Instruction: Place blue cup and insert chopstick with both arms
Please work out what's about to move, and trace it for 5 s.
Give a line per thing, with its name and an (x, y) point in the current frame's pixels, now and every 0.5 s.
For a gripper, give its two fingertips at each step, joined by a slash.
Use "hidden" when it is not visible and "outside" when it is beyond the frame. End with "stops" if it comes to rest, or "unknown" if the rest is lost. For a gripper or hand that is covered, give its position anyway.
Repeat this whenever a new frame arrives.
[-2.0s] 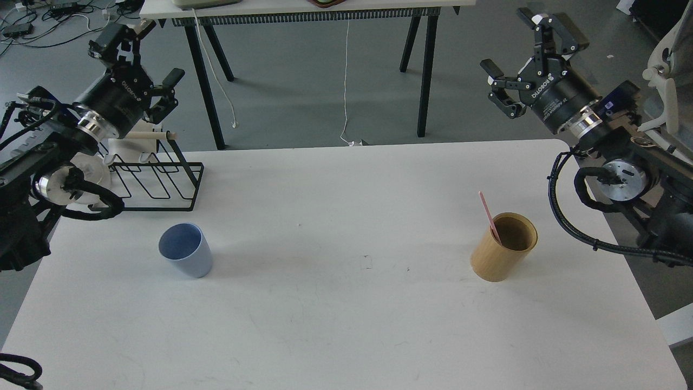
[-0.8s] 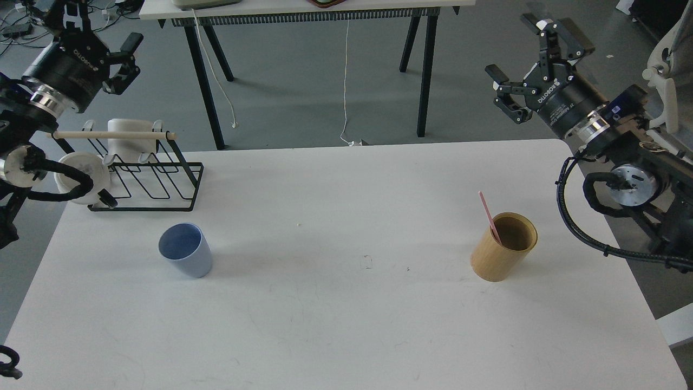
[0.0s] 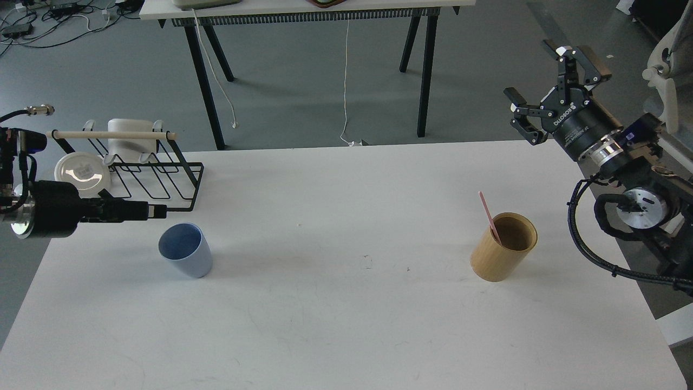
blue cup: (186, 250) (186, 250) (186, 250) (186, 250) (190, 244) (203, 225) (283, 194) (342, 220) (348, 241) (345, 250) (345, 250)
robot's left gripper: (163, 210)/(130, 211) (165, 225)/(131, 224) (173, 236)/(142, 234) (173, 240)/(150, 239) (169, 235)/(168, 235) (175, 209)/(175, 209) (263, 171)/(263, 171) (340, 201)/(340, 200) (343, 222)/(341, 220) (344, 233)/(338, 223) (363, 223)/(342, 198)
robot's right gripper: (543, 42)/(508, 86) (547, 47)/(513, 91) (554, 47)/(518, 90) (558, 48)/(523, 92) (561, 48)/(525, 92) (584, 38)/(545, 82) (677, 33)/(621, 71) (692, 52)/(637, 89) (689, 52)/(635, 88) (688, 49)/(634, 86) (679, 47)/(626, 85)

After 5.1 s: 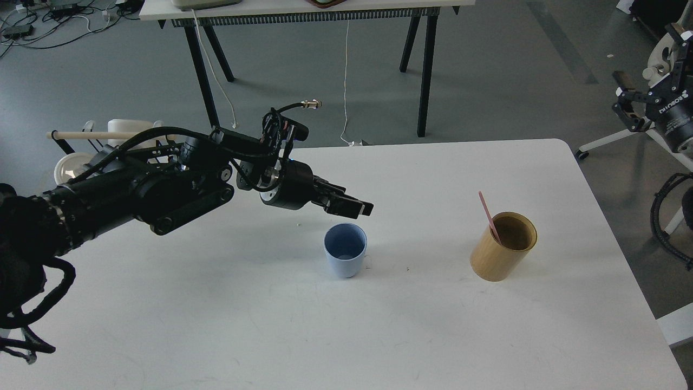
pink chopstick: (494, 227) (494, 227) (494, 227) (494, 227) (494, 227) (494, 224) (495, 219) (495, 219) (495, 221) (496, 222) (491, 198)
robot's left gripper: (366, 215)/(341, 196) (321, 37)/(312, 72) outside/(233, 42) (229, 5)/(240, 50) (227, 15)/(238, 60) (229, 17)/(240, 62) (230, 22)/(241, 66) (231, 26)/(242, 70) (230, 30)/(241, 74) stops
robot's right gripper: (671, 32)/(620, 74) (581, 54)/(584, 87) (517, 203)/(547, 183) (478, 221)/(503, 194) (463, 211)/(475, 199) (478, 204)/(482, 200) (491, 186)/(491, 185) (487, 191)/(505, 175) (475, 202)/(486, 193) (474, 200)/(474, 200) (492, 170)/(492, 170)

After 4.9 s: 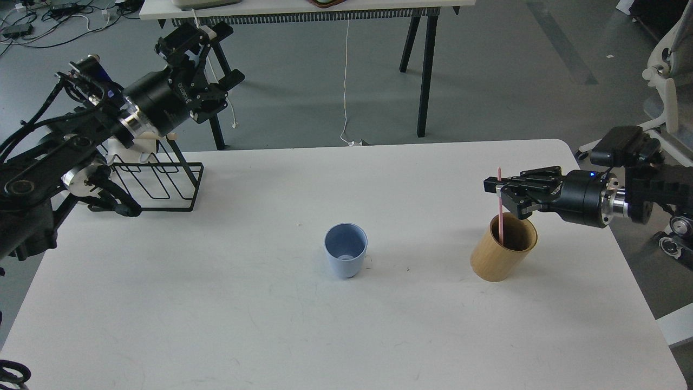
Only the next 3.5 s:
pink chopstick: (501, 212) (459, 153) (380, 159) (342, 180) (340, 199) (337, 218) stops
robot's left gripper: (230, 34)/(241, 77) (230, 34)/(240, 77) (197, 60)/(207, 101) (196, 67)/(206, 107) (196, 69)/(206, 109) (197, 65)/(208, 105) (179, 39)/(198, 82) (171, 53)/(196, 96)
robot's right gripper: (485, 185)/(485, 185) (489, 102)/(489, 102) (368, 118)/(368, 118) (329, 138)/(329, 138) (318, 172)/(343, 151) (315, 144)/(341, 130) outside/(434, 27) (546, 5)/(500, 51)

